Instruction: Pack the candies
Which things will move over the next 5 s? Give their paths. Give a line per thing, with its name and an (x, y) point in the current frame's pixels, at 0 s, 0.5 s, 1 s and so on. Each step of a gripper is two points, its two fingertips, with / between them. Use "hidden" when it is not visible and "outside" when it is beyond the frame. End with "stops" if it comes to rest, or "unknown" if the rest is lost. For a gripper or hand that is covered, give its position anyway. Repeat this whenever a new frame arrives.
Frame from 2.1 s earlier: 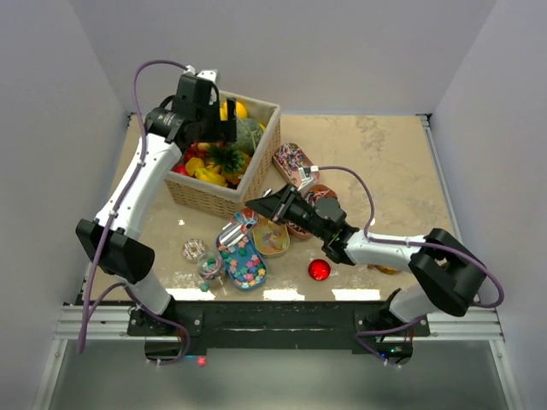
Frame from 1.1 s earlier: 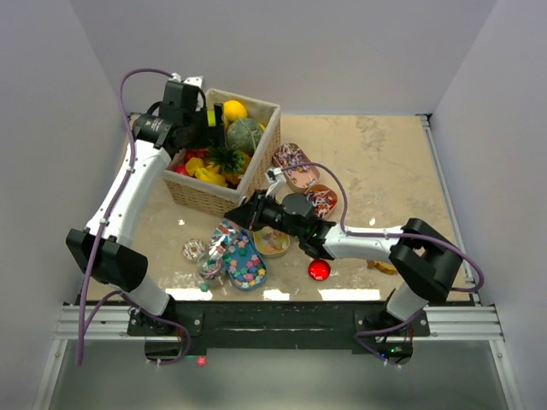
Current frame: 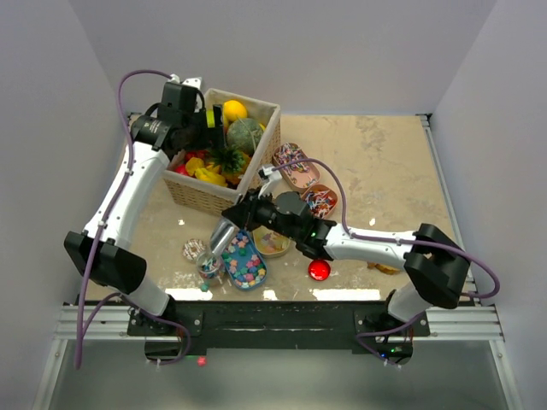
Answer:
metal scoop: (225, 232) (241, 207) (328, 176) (336, 180) (330, 177) (323, 175) (320, 177) stops
robot's left gripper: (191, 143)/(223, 141) (194, 142)/(225, 141) (232, 156)/(259, 161) (270, 180)/(288, 184) (290, 178)/(310, 184) (306, 178)/(314, 184) (313, 182)/(313, 182) (309, 178)/(309, 178) stops
robot's right gripper: (224, 211)/(226, 210) (244, 186)/(246, 185) (339, 158)/(343, 158) (338, 169)/(341, 168) (330, 155)/(333, 154) (324, 162)/(327, 160) (318, 157)/(328, 155) (318, 158)/(327, 157) (314, 156)/(327, 154) (312, 156)/(324, 154) (311, 147)/(323, 146)

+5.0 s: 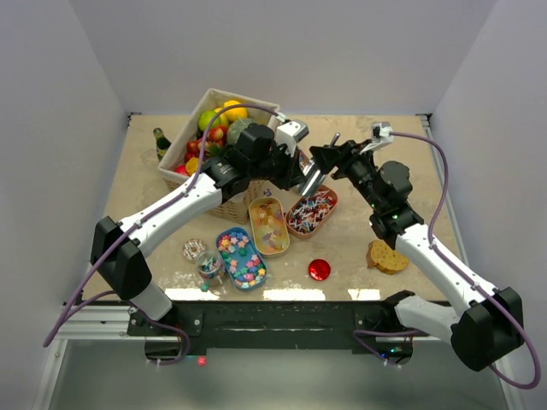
metal scoop: (316, 176) (324, 183) (331, 187) (336, 184) (331, 188) (322, 193) (314, 197) (309, 199) (308, 199) (311, 199) (316, 200)
robot's left gripper: (305, 179)/(305, 179) (293, 173)/(312, 186) (290, 179)/(306, 188) (295, 194)/(305, 199) (290, 201)/(298, 204) (295, 205)/(296, 206) (294, 207)/(294, 207) (293, 205)/(293, 205) (291, 203)/(291, 203) (290, 203)/(292, 203) (290, 182)/(301, 185)
robot's right gripper: (311, 147)/(323, 146) (320, 151)/(321, 151) (343, 163)/(345, 164) (344, 163)/(346, 163) (339, 166)/(341, 166) (326, 174)/(328, 174) (321, 182)/(323, 183) (312, 186)/(313, 186) (313, 186)/(314, 187) (319, 189)/(321, 191) (323, 192)/(325, 194)

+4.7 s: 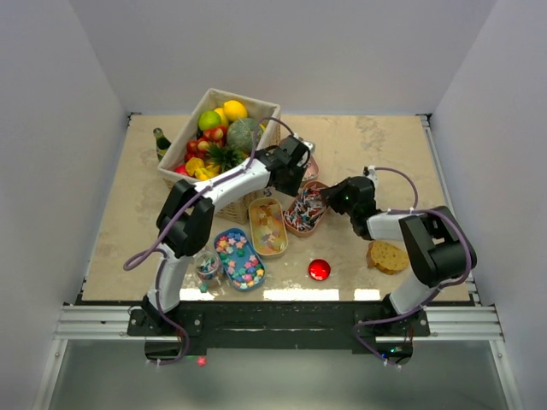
metal scoop: (313, 201) (317, 199) (313, 197) (300, 197) (271, 202) (235, 216) (217, 224) stops
robot's left gripper: (291, 193)/(296, 194) (289, 181)/(303, 185) (282, 166)/(304, 172) (235, 151)/(261, 153) (200, 162)/(229, 160) (184, 166)/(215, 162) (173, 163)/(204, 158) stops
robot's right gripper: (321, 192)/(322, 193) (324, 191)/(325, 193) (322, 185)/(323, 186) (318, 174)/(319, 176) (273, 180)/(274, 181) (232, 191)/(234, 192) (211, 204)/(212, 204) (211, 202)/(213, 202) (208, 206)/(210, 206) (207, 203)/(209, 202) (204, 202)/(207, 201)

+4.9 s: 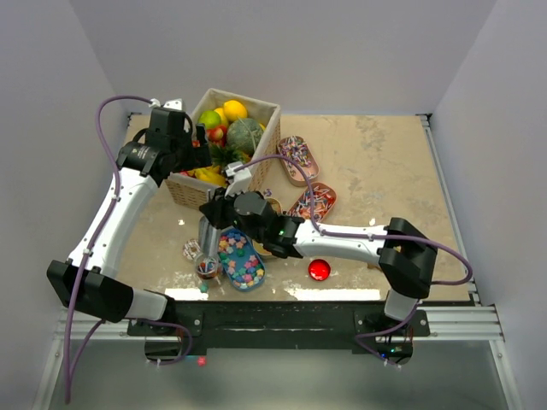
metal scoop: (209, 230) (243, 204) (353, 178) (365, 192) (377, 206) (383, 213) hidden hidden hidden (371, 205) (376, 207)
clear glass jar: (209, 268) (209, 268) (209, 268) (210, 270) (211, 272) (218, 274) (229, 277) (240, 279) stops
blue tray of star candies: (239, 259) (239, 259) (239, 259) (239, 259) (239, 259) (242, 258) (248, 255) (254, 252) stops
yellow tray of gummies: (268, 227) (268, 227) (268, 227) (268, 227) (268, 227) (269, 226) (272, 223) (276, 221) stops
brown tray of lollipops: (309, 209) (309, 209) (309, 209) (309, 209) (309, 209) (311, 209) (315, 207) (318, 206) stops
robot's left gripper: (176, 165)/(208, 159) (174, 167)/(206, 161) (171, 192)/(202, 184) (169, 229)/(199, 216) (176, 271)/(203, 254) (198, 279)/(219, 256) (207, 283)/(227, 258) (227, 280)/(248, 258) (244, 266)/(265, 246) (235, 260)/(259, 243) (209, 269)/(218, 264)
robot's right gripper: (202, 205)/(205, 204) (246, 168)/(248, 168) (376, 159)/(378, 161) (376, 193)/(378, 195) (372, 182)/(389, 195) (377, 173)/(393, 187) (351, 195)/(369, 206) (333, 231)/(351, 235) (323, 254)/(339, 256) (322, 265)/(327, 265) (323, 261)/(323, 261)

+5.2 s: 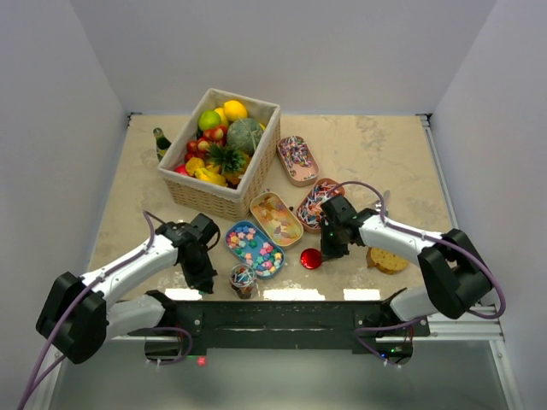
metal scoop: (378, 208) (375, 207) (374, 207) (373, 207) (371, 208) (366, 211) (366, 212) (367, 213) (373, 211) stops
clear glass jar: (244, 280) (251, 282) (271, 289) (271, 290) (271, 290) (279, 286) (295, 279) (312, 272) stops
red jar lid: (311, 259) (310, 249) (311, 223) (313, 218) (312, 213) (313, 209) (314, 208) (316, 208) (310, 190) (305, 181) (303, 181)
blue tray of star candies: (255, 249) (256, 248) (261, 245) (262, 243) (261, 243) (261, 241) (266, 237) (270, 232) stops
yellow tray of gummies: (276, 220) (277, 219) (279, 217) (279, 215) (279, 214) (280, 212) (282, 207) (284, 202) stops
brown tray of lollipops: (320, 205) (321, 205) (323, 201) (326, 197) (326, 197) (328, 194) (332, 189) (336, 183) (337, 186) stops
robot's left gripper: (211, 291)/(211, 291) (239, 290)/(239, 290) (266, 276)/(266, 276) (247, 273)/(247, 273) (253, 309)/(253, 309) (279, 315)/(279, 315) (307, 299)/(307, 299) (303, 295)/(308, 291) (275, 224)/(297, 207) (283, 173)/(302, 173) (296, 175)/(297, 176)
robot's right gripper: (321, 259)/(321, 259) (319, 251)/(319, 251) (321, 224)/(321, 224) (324, 221)/(324, 221) (321, 213)/(322, 214) (325, 209)/(325, 209) (330, 213)/(330, 213) (328, 212)/(328, 212) (318, 187)/(318, 187) (314, 180)/(314, 180) (312, 181)/(313, 181)

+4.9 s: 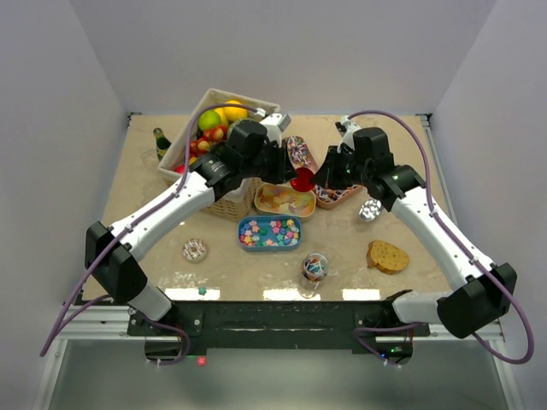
red jar lid: (303, 179) (306, 184) (309, 177) (301, 181) (294, 186) (291, 191) (289, 189) (291, 186) (299, 183) (295, 178) (290, 173)
robot's left gripper: (295, 174)/(297, 175) (299, 180)/(301, 180) (306, 178)/(307, 177) (296, 187)/(296, 185) (287, 193)/(288, 191) (284, 197)/(285, 195) (283, 194)/(284, 191) (281, 195)/(287, 176) (245, 172)/(266, 168) (260, 170)/(284, 184) (278, 166)/(298, 185)
robot's right gripper: (312, 180)/(312, 180) (308, 178)/(326, 178) (311, 172)/(328, 166) (309, 179)/(324, 160) (293, 198)/(297, 168) (288, 207)/(291, 179) (286, 195)/(287, 187) (287, 192)/(287, 190) (289, 181)/(291, 180) (289, 164)/(289, 165) (286, 162)/(286, 163)

